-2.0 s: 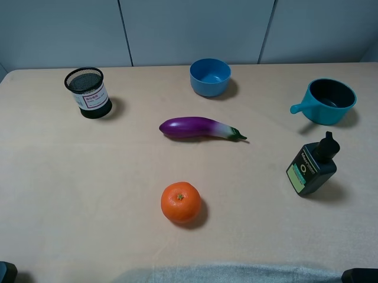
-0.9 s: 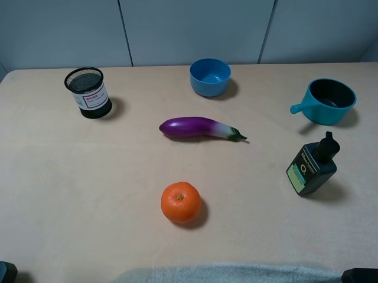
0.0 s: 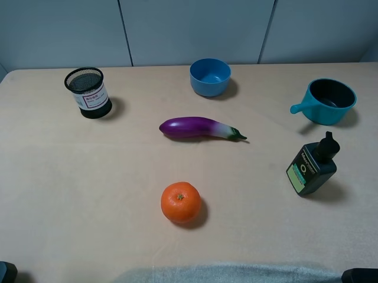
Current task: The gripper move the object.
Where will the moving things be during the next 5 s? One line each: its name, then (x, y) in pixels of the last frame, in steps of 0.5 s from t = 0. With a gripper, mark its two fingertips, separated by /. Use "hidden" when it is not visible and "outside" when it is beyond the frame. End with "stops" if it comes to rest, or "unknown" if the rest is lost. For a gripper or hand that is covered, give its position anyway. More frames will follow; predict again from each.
black robot gripper: outside outside outside outside outside (43, 74)/(9, 60) (76, 79)/(33, 65) (101, 90)/(63, 75) (115, 99)/(79, 83) (123, 106)/(88, 91) (122, 108)/(95, 95)

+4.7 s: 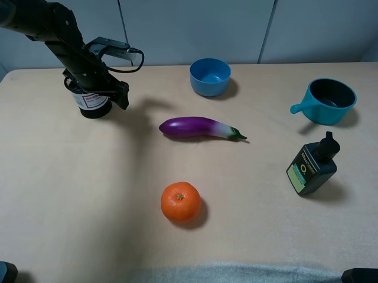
black mesh pen holder with white label: (89, 93) (89, 94) (89, 94) (89, 94) (89, 98) (82, 96) (76, 90) (75, 86) (86, 88) (98, 99) (107, 120)
black robot gripper: (125, 109)/(90, 94) (119, 106)/(98, 96) (115, 105)/(103, 98) (115, 103)/(103, 96) (111, 99)/(100, 92) (105, 95)/(94, 89) (101, 91)/(89, 85) (101, 89)/(90, 83) (113, 94)/(102, 87) (126, 107)/(114, 101) (134, 129)/(122, 123)

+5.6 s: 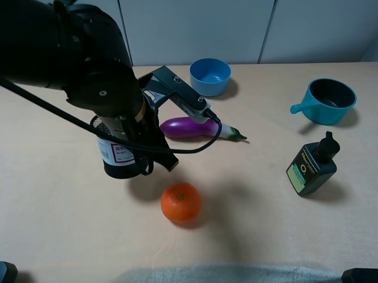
black mesh pen holder with white label: (118, 146) (129, 154) (131, 159) (128, 165) (128, 168) (128, 171) (128, 173) stops
black robot gripper: (144, 156)/(132, 150) (156, 168)/(143, 161) (158, 175)/(145, 167) (155, 180)/(142, 173) (154, 181)/(141, 174) (159, 183)/(133, 172) (163, 184)/(125, 170) (167, 185)/(119, 167) (167, 183)/(116, 165) (167, 183)/(110, 163) (164, 178)/(101, 156)

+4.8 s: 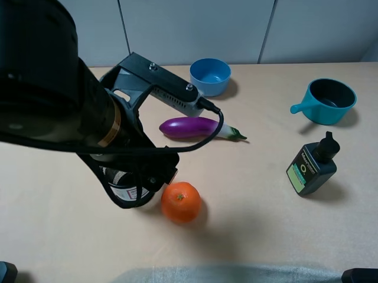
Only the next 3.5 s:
black robot gripper: (168, 184)/(106, 161) (155, 166)/(92, 145) (103, 136)/(35, 125) outside outside outside outside outside

